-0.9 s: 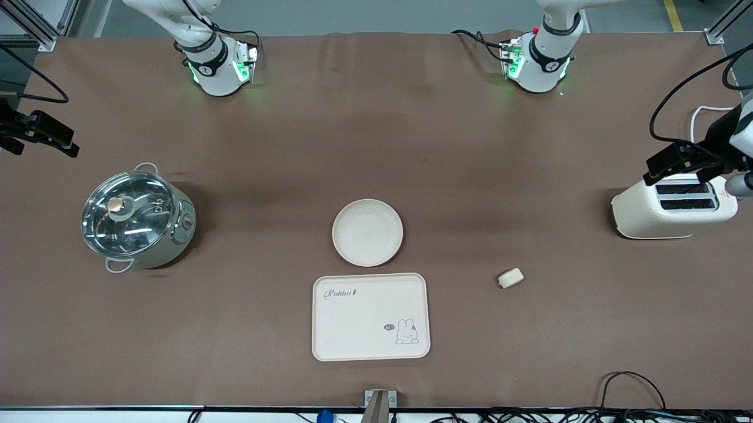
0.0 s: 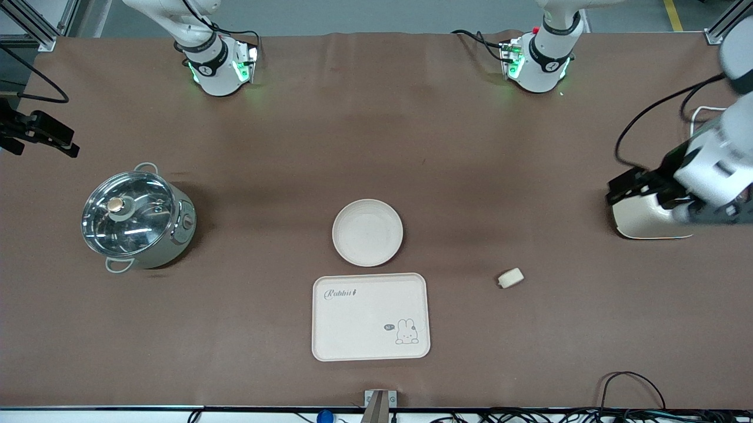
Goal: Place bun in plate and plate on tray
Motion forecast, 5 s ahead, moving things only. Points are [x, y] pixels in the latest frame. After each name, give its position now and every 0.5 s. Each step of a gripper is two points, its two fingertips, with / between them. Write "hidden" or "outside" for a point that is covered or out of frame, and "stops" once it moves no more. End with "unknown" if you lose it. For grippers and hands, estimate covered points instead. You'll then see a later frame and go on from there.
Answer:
small white bun: [511, 278] [511, 278] [511, 278] [511, 278] [511, 278] [511, 278] [505, 273] [467, 258] [417, 242] [382, 231] [384, 227]
robot's left gripper: [609, 202]/[653, 202] [533, 269]/[568, 270] [514, 280]/[546, 282] [504, 282]/[535, 284] [505, 284]/[528, 286] [509, 286]/[514, 286] [509, 284]/[511, 284] [452, 256]/[454, 255] [404, 236]/[406, 235] [379, 236]/[386, 232] [409, 255]/[437, 243]
robot's right gripper: [25, 151]/[76, 154] [32, 155]/[81, 157] [92, 181]/[131, 183] [176, 214]/[210, 215] [244, 213]/[274, 214] [272, 208]/[300, 209] [296, 210]/[322, 212] [312, 213]/[336, 215] [317, 220]/[336, 223] [327, 225]/[340, 228] [334, 226]/[341, 228]

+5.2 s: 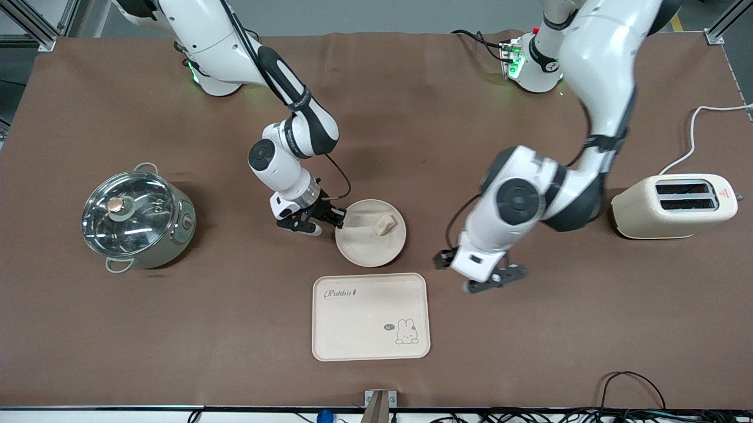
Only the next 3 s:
small white bun: [385, 224] [389, 233] [396, 269] [374, 303] stops
round cream plate: [371, 233] [375, 241] [380, 277] [359, 314] stops
robot's left gripper: [442, 265]/[475, 254] [555, 255]/[598, 255] [617, 207]/[669, 210] [629, 189]/[675, 192] [606, 173]/[659, 174] [618, 170]/[671, 172] [617, 170]/[670, 172]
robot's right gripper: [339, 226]/[340, 226] [342, 233]/[343, 234] [348, 268]/[349, 269] [326, 303]/[327, 304] [322, 300]/[337, 305] [281, 265]/[309, 271] [171, 208]/[208, 208]

